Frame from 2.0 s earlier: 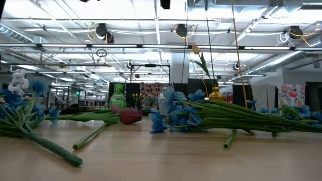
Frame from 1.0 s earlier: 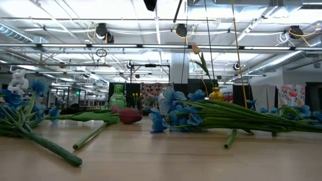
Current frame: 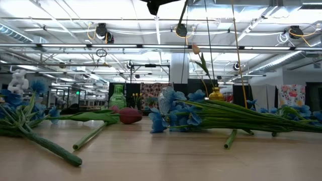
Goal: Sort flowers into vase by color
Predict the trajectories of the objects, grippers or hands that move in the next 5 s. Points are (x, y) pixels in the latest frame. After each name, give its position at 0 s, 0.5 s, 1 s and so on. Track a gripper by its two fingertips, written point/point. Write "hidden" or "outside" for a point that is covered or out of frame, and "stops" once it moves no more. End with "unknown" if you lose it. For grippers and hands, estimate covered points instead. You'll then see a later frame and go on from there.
pale peach tulip: (186, 7) (201, 9) (229, 12) (231, 19) (223, 31) (221, 36) (221, 39) (221, 42) (219, 49) (218, 59) (221, 63)
robot's left gripper: outside (170, 11)/(173, 5) (146, 17)/(147, 11) (149, 13)/(150, 7) (152, 16)/(154, 12) (153, 22)/(155, 19) (153, 22)/(155, 19) (153, 22)/(155, 19) (153, 22)/(155, 19) (152, 24)/(154, 21) (152, 24)/(154, 21)
robot's right gripper: outside outside outside (233, 2)/(233, 2) (219, 32)/(219, 32) (217, 42)/(217, 42) (217, 42)/(217, 42) (218, 43)/(218, 44) (216, 52)/(216, 52) (213, 63)/(213, 63) (215, 67)/(220, 67)

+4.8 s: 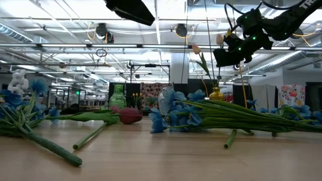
robot's left gripper: (152, 24)/(154, 21) (152, 24)/(153, 22) (150, 34)/(152, 33) (150, 34)/(152, 33) (148, 37)/(149, 35) (134, 47)/(134, 46) (114, 58)/(114, 53) (86, 86)/(81, 86) (73, 114)/(65, 119) (67, 122)/(57, 127) (68, 122)/(65, 124)
robot's right gripper: (216, 66)/(218, 66) (222, 62)/(231, 62) (228, 46)/(238, 50) (242, 35)/(247, 45) (234, 22)/(231, 37) (221, 9)/(215, 25) (201, 21)/(195, 33) (198, 25)/(194, 35) stops

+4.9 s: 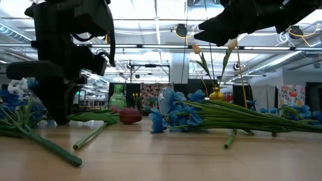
dark red tulip: (93, 117) (99, 108) (111, 93) (143, 44) (132, 12) (145, 13) (144, 7) (138, 11) (127, 21) (114, 33) (107, 40)
robot's left gripper: (67, 123)/(63, 125) (68, 120)/(67, 121) (89, 96)/(88, 97) (133, 51)/(133, 51) (145, 9)/(145, 9) outside outside outside (127, 8)/(127, 8) (114, 33)/(115, 32) (108, 40)/(108, 40)
robot's right gripper: (198, 27)/(194, 36) (198, 27)/(194, 37) (198, 27)/(194, 37) (198, 26)/(194, 36) (200, 32)/(195, 42) (202, 37)/(197, 47) (204, 41)/(199, 51) (204, 41)/(199, 52) (206, 45)/(201, 55) (199, 35)/(195, 43) (198, 34)/(195, 41)

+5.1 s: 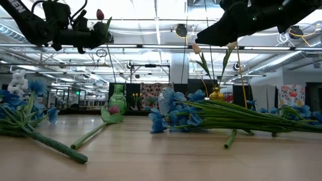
dark red tulip: (106, 41) (119, 26) (151, 41) (152, 50) (154, 54) (156, 58) (158, 60) stops
robot's left gripper: (108, 40)/(109, 39) (120, 22)/(120, 22) (153, 40)/(153, 40) (153, 50)/(154, 50) (156, 56)/(156, 56) (158, 61)/(160, 60) (159, 64)/(161, 63) (156, 61)/(162, 58) (149, 56)/(155, 53) (135, 72)/(140, 69) (128, 63)/(135, 56)
robot's right gripper: (197, 36)/(195, 41) (193, 34)/(194, 39) (193, 31)/(193, 35) (194, 38)/(194, 42) (194, 38)/(194, 41) (194, 37)/(194, 41) (194, 37)/(194, 41) (194, 38)/(194, 42) (196, 42)/(196, 46) (195, 41)/(196, 47) (193, 29)/(193, 39)

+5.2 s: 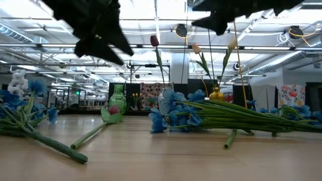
pinkish red tulip: (104, 124) (104, 124) (104, 124) (109, 124) (106, 124) (105, 122) (106, 123) (105, 123) (108, 115) (120, 73) (129, 30)
blue flower bouquet: (26, 121) (26, 121) (27, 122) (27, 122) (27, 122) (22, 122) (22, 122) (22, 118) (23, 113) stops
robot's left gripper: (123, 65)/(132, 56) (103, 103)/(118, 94) (90, 121)/(107, 113) (108, 123)/(123, 121) (116, 122)/(125, 124) (116, 108)/(124, 112) (106, 109)/(120, 107) (108, 127)/(118, 128) (111, 125)/(112, 125) (116, 77)/(116, 77) (144, 1)/(144, 1)
robot's right gripper: (192, 9)/(191, 23) outside outside outside outside outside outside outside outside outside/(200, 3) outside/(178, 2)

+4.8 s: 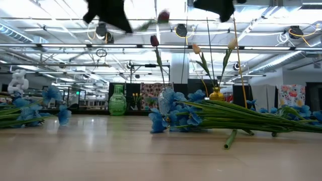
pinkish red tulip: (129, 33) (129, 24) (129, 15) (132, 8) (142, 8) (144, 8) (166, 7) (186, 7) (187, 22) (187, 36) (183, 41)
robot's left gripper: (133, 32)/(133, 32) outside outside outside outside outside outside outside (144, 22)/(148, 22) (145, 25)/(147, 25) (145, 25)/(147, 25)
robot's right gripper: outside/(193, 4) outside outside outside outside outside outside outside (185, 10)/(186, 11) (182, 38)/(182, 38) (177, 44)/(177, 45)

